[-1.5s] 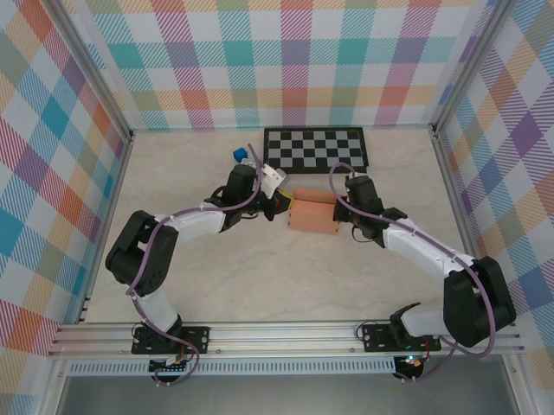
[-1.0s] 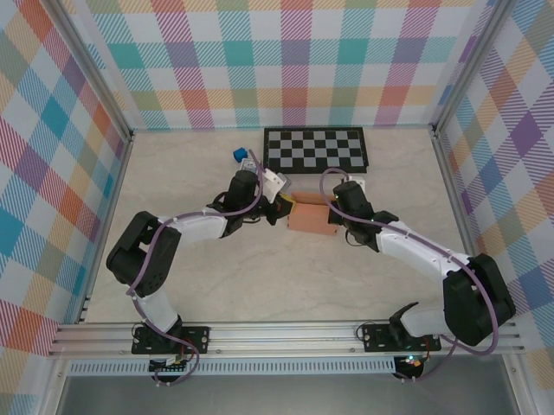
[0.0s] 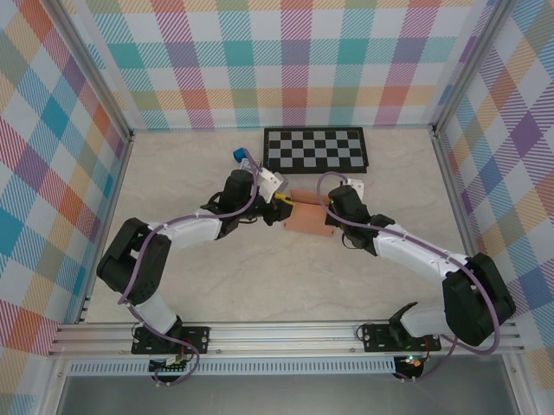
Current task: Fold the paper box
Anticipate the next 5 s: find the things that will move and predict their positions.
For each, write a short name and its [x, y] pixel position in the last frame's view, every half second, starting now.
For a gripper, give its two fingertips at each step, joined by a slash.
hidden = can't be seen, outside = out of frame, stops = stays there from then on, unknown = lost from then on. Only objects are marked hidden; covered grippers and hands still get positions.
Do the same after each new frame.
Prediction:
salmon paper box: [310, 214] [308, 213] [305, 213] [302, 214] [299, 216] [300, 215] [297, 215] [296, 216] [295, 218] [293, 218] [291, 215]
robot's left gripper: [289, 200]/[294, 205] [276, 194]/[286, 204] [275, 197]/[288, 211] [264, 195]/[276, 215] [267, 203]/[280, 224] [279, 208]/[291, 229] [281, 206]/[297, 225] [275, 202]/[293, 222] [261, 206]/[275, 231] [262, 205]/[275, 231] [277, 205]/[286, 227]
robot's right gripper: [338, 207]/[338, 207] [338, 207]/[338, 207] [335, 207]/[335, 207] [332, 210]/[332, 210] [327, 206]/[327, 206] [325, 203]/[325, 203] [324, 206]/[324, 206] [326, 205]/[326, 205] [322, 204]/[322, 203] stops

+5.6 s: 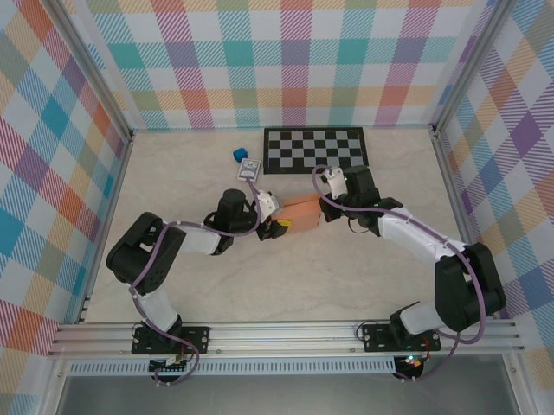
salmon paper box: [296, 214] [299, 216] [300, 216] [302, 216] [302, 216] [303, 215] [306, 214] [310, 216] [312, 219] [313, 222] [313, 224]
robot's left gripper: [284, 209]/[291, 223] [288, 209]/[295, 222] [289, 208]/[297, 222] [291, 209]/[298, 223] [290, 208]/[299, 222] [291, 207]/[300, 220] [294, 208]/[301, 222] [300, 211]/[305, 226] [302, 212]/[306, 227] [302, 210]/[306, 227] [289, 199]/[301, 224]
robot's right gripper: [320, 201]/[320, 201] [323, 203]/[323, 203] [323, 202]/[323, 202] [325, 204]/[325, 204] [324, 203]/[324, 203] [324, 203]/[324, 203] [329, 210]/[350, 207] [331, 183]/[345, 197] [323, 198]/[338, 221] [324, 209]/[333, 230] [329, 212]/[336, 228]

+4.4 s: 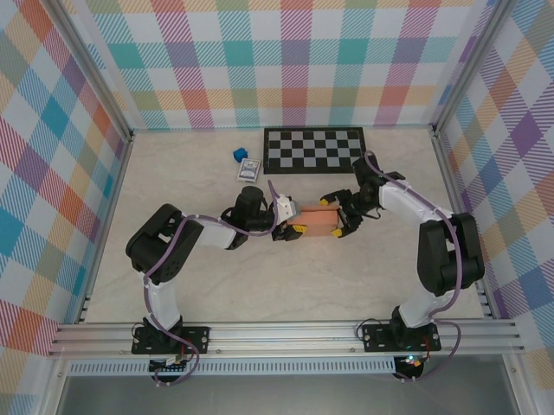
robot's left gripper: [302, 212]/[306, 228] [293, 201]/[304, 228] [249, 182]/[275, 186] [243, 228]/[271, 225] [260, 227]/[285, 225] [266, 228]/[290, 225] [267, 229]/[291, 227] [269, 226]/[292, 223] [267, 228]/[290, 228] [260, 230]/[283, 229] [268, 223]/[288, 220]

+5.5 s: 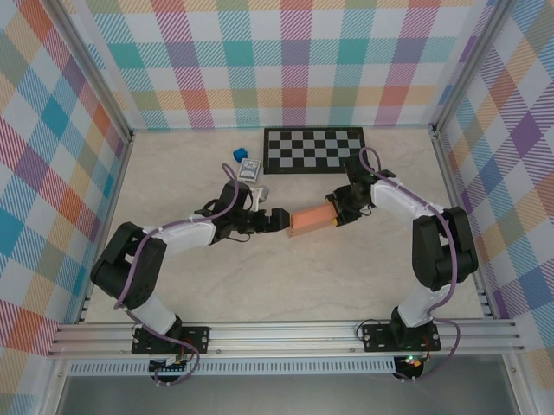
salmon paper box: [313, 219] [311, 217] [316, 220] [321, 223] [323, 225] [323, 225] [323, 225] [323, 225] [324, 225] stops
robot's left gripper: [270, 225]/[290, 222] [264, 228]/[286, 225] [258, 211]/[278, 218] [273, 198]/[289, 216] [292, 201]/[301, 223] [300, 209]/[305, 228] [294, 213]/[298, 233] [299, 211]/[303, 231] [305, 218]/[307, 232] [308, 227]/[308, 233] [311, 231]/[310, 236]
robot's right gripper: [328, 208]/[333, 220] [327, 206]/[332, 218] [327, 204]/[332, 216] [336, 210]/[342, 221] stops

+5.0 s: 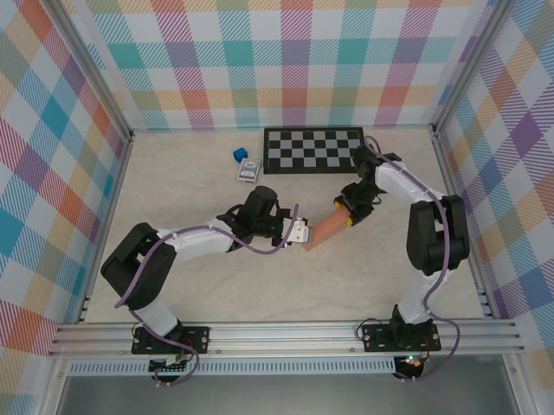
salmon paper box: [327, 227] [330, 226] [333, 222] [330, 219] [327, 217] [325, 216] [322, 214] stops
robot's left gripper: [311, 231]/[310, 236] [313, 232]/[312, 237] [320, 234]/[320, 237] [312, 226]/[312, 229] [312, 226]/[311, 228] [311, 225]/[311, 227] [300, 210]/[301, 214] [315, 208]/[317, 213] [318, 216]/[319, 221] stops
robot's right gripper: [338, 212]/[346, 222] [340, 210]/[347, 220] [340, 199]/[349, 213] [343, 191]/[351, 205] [338, 190]/[345, 201] [338, 190]/[342, 196] [337, 187]/[340, 193] [333, 187]/[337, 193] [332, 187]/[336, 193] [333, 186]/[338, 192] [336, 181]/[341, 188]

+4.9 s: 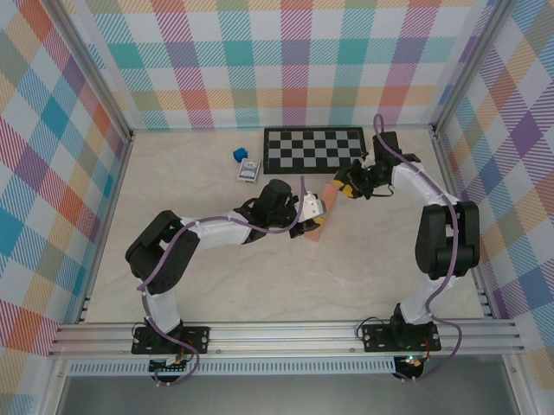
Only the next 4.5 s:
salmon paper box: [322, 212] [321, 212] [322, 213] [321, 214] [303, 214] [298, 218] [301, 221] stops
robot's left gripper: [320, 216]/[321, 221] [320, 216]/[321, 221] [316, 214]/[318, 219] [280, 171]/[286, 176] [196, 179]/[228, 182] [171, 197]/[203, 193] [168, 207]/[199, 203] [177, 206]/[207, 205] stops
robot's right gripper: [335, 182]/[340, 189] [336, 186]/[340, 192] [337, 181]/[351, 194] [314, 197]/[334, 209] [307, 203]/[319, 210] [294, 216]/[305, 224] [323, 191]/[351, 190] [361, 207]/[391, 203] [362, 203]/[391, 201] [365, 200]/[394, 199]

